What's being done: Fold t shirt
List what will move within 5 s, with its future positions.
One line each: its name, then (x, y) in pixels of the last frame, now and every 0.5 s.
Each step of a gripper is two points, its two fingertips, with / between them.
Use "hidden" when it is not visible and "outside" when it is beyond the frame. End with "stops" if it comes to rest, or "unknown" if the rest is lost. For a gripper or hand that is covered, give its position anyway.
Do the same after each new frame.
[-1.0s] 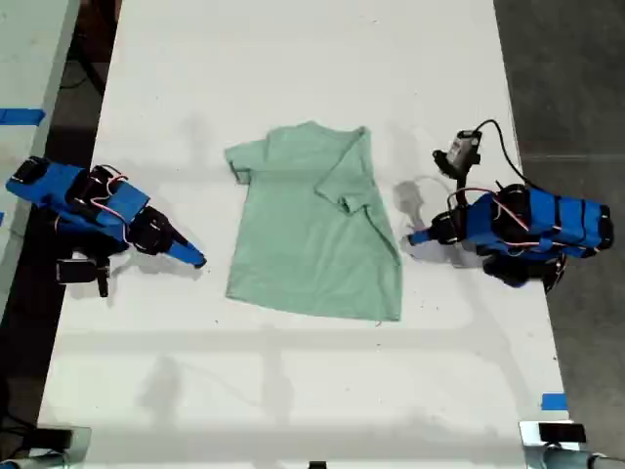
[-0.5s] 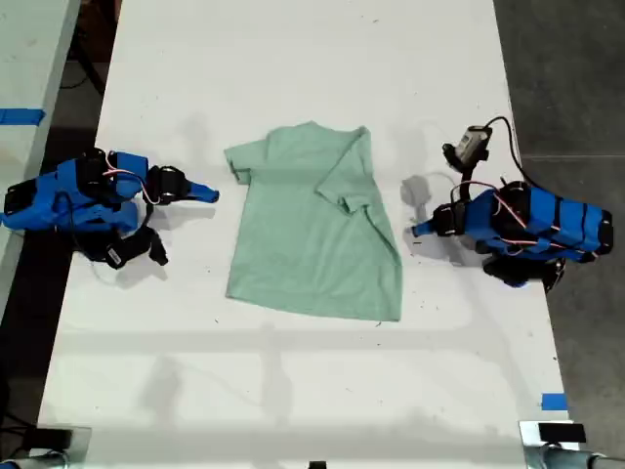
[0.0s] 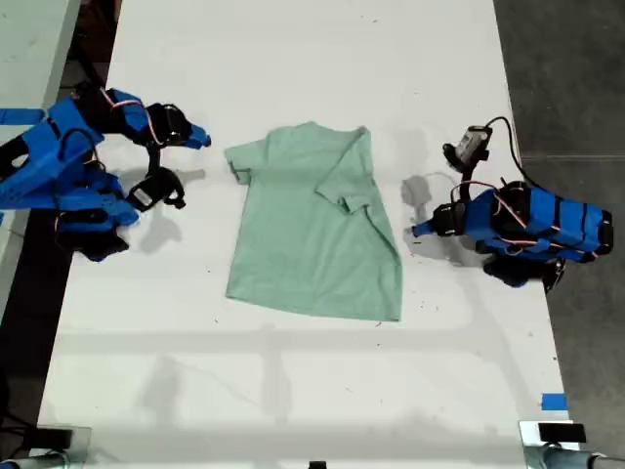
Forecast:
robot's left gripper: (211, 140)/(214, 139) (238, 149)/(257, 147) (230, 156)/(231, 155) (271, 137)/(272, 137) (308, 173)/(325, 174) (231, 126)/(231, 126) (217, 220)/(217, 220) (218, 198)/(218, 198) stops

